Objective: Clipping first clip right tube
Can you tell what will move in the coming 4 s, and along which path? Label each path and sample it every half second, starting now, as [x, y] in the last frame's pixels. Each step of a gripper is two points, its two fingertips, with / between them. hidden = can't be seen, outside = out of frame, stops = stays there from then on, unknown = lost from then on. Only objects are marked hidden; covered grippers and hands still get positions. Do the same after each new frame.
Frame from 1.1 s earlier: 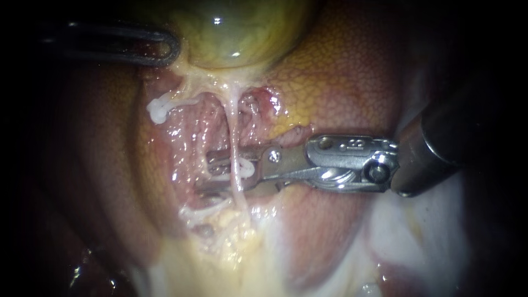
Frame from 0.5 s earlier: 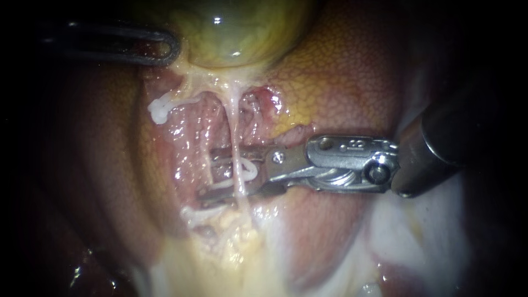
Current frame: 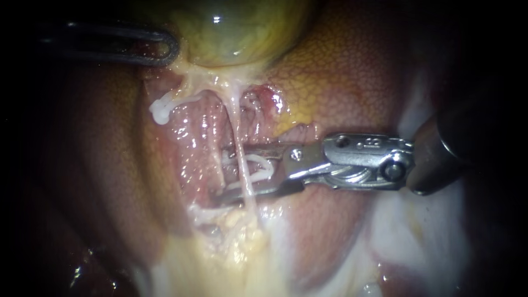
white surgical clip: [247, 171] [262, 173] [277, 175] [286, 177] [267, 182] [254, 190] [251, 204] [247, 205] [243, 200]
right gripper: [223, 153]/[213, 200] [236, 156]/[231, 205] [250, 159]/[249, 209] [256, 161]/[260, 213] [236, 164]/[241, 216] [222, 174]/[230, 224] [213, 190]/[231, 240] [207, 197]/[219, 239] [204, 198]/[208, 224]

